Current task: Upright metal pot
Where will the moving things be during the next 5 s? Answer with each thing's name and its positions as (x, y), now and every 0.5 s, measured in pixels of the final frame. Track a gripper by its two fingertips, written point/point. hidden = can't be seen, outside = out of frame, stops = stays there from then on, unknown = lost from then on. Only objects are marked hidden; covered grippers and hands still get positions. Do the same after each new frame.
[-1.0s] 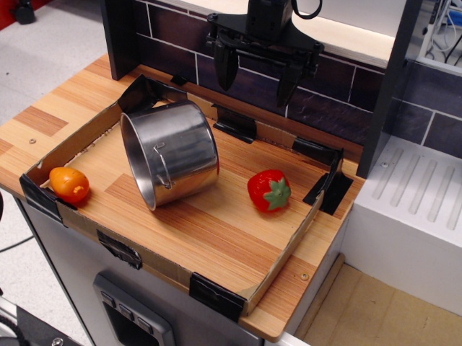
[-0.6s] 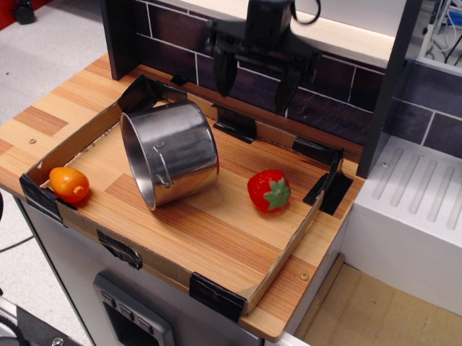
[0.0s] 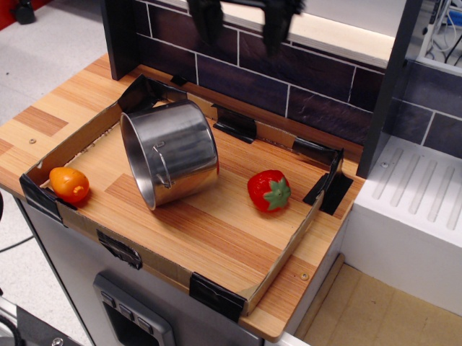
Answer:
stainless steel pot: (170, 154) (170, 154) (170, 154) (170, 154) (170, 153) (166, 148) (153, 132) (136, 112) (137, 109) (147, 123) (152, 140)
black robot gripper: (210, 43)/(271, 55) (123, 48)/(190, 65) (90, 99)/(149, 96) (94, 140)/(149, 133) (112, 160)/(166, 152) (125, 170)/(173, 163) (126, 158)/(155, 158) (110, 132)/(143, 138) (126, 122)/(157, 137) (146, 135)/(175, 152) (152, 133)/(204, 163)

